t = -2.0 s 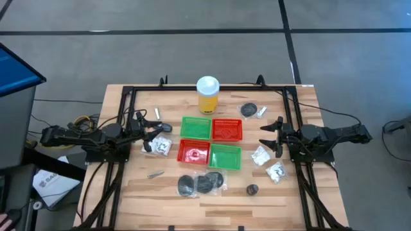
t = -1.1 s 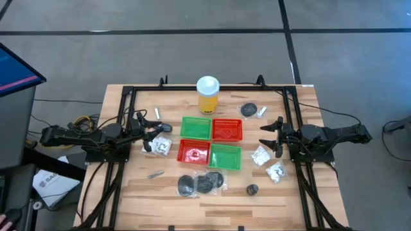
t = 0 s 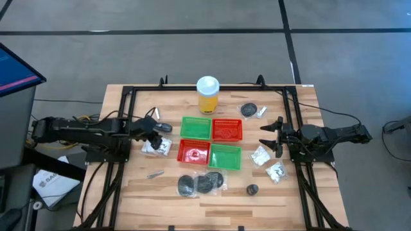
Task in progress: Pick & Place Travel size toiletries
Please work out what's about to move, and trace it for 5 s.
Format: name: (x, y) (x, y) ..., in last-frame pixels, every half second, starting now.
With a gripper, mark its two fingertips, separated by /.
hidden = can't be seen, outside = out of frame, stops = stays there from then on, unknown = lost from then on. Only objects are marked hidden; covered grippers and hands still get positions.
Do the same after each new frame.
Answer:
clear packet of white floss picks: (163, 146) (164, 146) (166, 148) (166, 148) (166, 147) (173, 140) (180, 133) (194, 129) (209, 128) (216, 129) (216, 129)
robot's left gripper: (158, 133)/(161, 136) (156, 136)/(160, 139) (158, 140)/(161, 143) (160, 142)/(160, 142) (162, 139)/(162, 139) (170, 135)/(170, 135) (177, 127)/(177, 127) (195, 125)/(195, 125) (210, 127)/(210, 127) (214, 126)/(214, 126) (214, 126)/(214, 126)
robot's right gripper: (258, 139)/(259, 128) (258, 140)/(259, 128) (258, 139)/(259, 128) (258, 139)/(259, 128) (258, 139)/(260, 128) (259, 138)/(260, 127) (259, 135)/(260, 124) (259, 133)/(260, 122) (255, 131)/(256, 120) (244, 131)/(246, 119) (228, 129)/(228, 118)

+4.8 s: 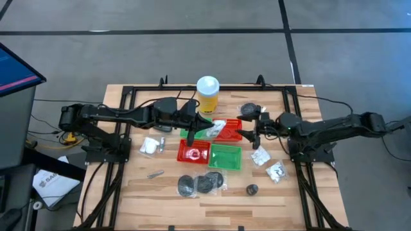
clear packet of white floss picks: (216, 128) (216, 129) (217, 129) (218, 130) (218, 130) (220, 121) (223, 119) (231, 121) (236, 123) stops
robot's left gripper: (214, 125)/(214, 125) (214, 126)/(214, 126) (214, 126)/(214, 126) (214, 126)/(214, 126) (212, 120)/(213, 123) (205, 122)/(205, 124) (202, 125)/(202, 128) stops
robot's right gripper: (234, 130)/(235, 118) (220, 132)/(219, 120) (216, 136)/(214, 127) (217, 134)/(216, 132) (217, 131)/(216, 130) (218, 122)/(218, 121) (222, 120)/(223, 119) (230, 122)/(231, 121) (237, 124)/(239, 123) (237, 125)/(239, 124) (236, 127)/(237, 127)

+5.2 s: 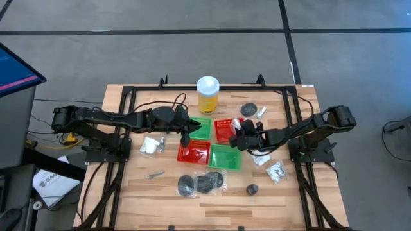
robot's right gripper: (235, 128)/(238, 127) (234, 129)/(237, 127) (232, 131)/(238, 127) (238, 126)/(244, 122) (242, 124)/(246, 121) (249, 141)/(253, 135) (253, 156)/(255, 149) (251, 159)/(253, 150) (250, 159)/(253, 148) (250, 156)/(251, 152) (250, 154)/(250, 154)

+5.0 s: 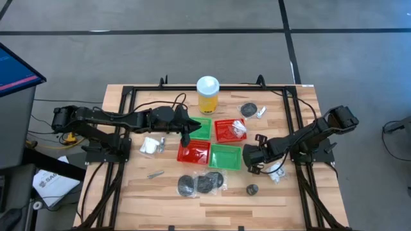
clear packet of cotton swabs: hidden hidden (245, 150) (238, 143) (230, 135) (224, 131) (219, 132) stops
robot's right gripper: (250, 154)/(250, 154) (246, 153)/(246, 153) (239, 146)/(239, 146) (230, 135)/(230, 135) (221, 128)/(221, 128) (220, 125)/(220, 125) (213, 126)/(213, 126) (212, 126)/(212, 126) (212, 127)/(213, 126) (212, 127)/(214, 121) (213, 124)/(215, 117)

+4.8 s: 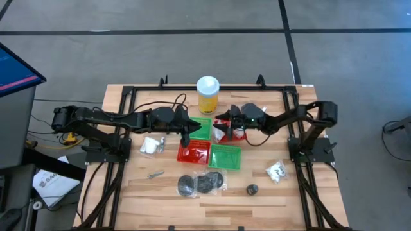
black roll-on deodorant: (162, 128) hidden hidden (162, 128) (162, 128) (162, 128) (162, 129) (162, 129) (163, 128) (168, 129) (174, 133)
robot's left gripper: (201, 125)/(201, 127) (193, 128)/(194, 130) (178, 121)/(180, 128) (169, 121)/(172, 131) (165, 124)/(167, 133) (164, 126)/(166, 135) (164, 127)/(166, 134) (165, 127)/(166, 134) (165, 126)/(167, 133) (169, 124)/(171, 131) (180, 131)/(181, 139)
robot's right gripper: (213, 124)/(214, 117) (214, 125)/(216, 118) (214, 132)/(214, 124) (214, 133)/(214, 125) (213, 136)/(213, 128) stops

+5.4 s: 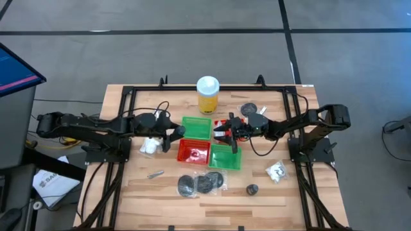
black roll-on deodorant: (177, 133) (186, 130) (193, 125) (196, 125) (196, 127) (197, 129) stops
robot's left gripper: (182, 128)/(184, 136) (189, 124)/(192, 132) (197, 121)/(200, 128) (197, 119)/(200, 126) (197, 118)/(200, 126) (194, 116)/(198, 123) (176, 108)/(182, 113) (159, 110)/(167, 112) (155, 110)/(163, 112) (155, 113)/(162, 115) (155, 113)/(162, 115)

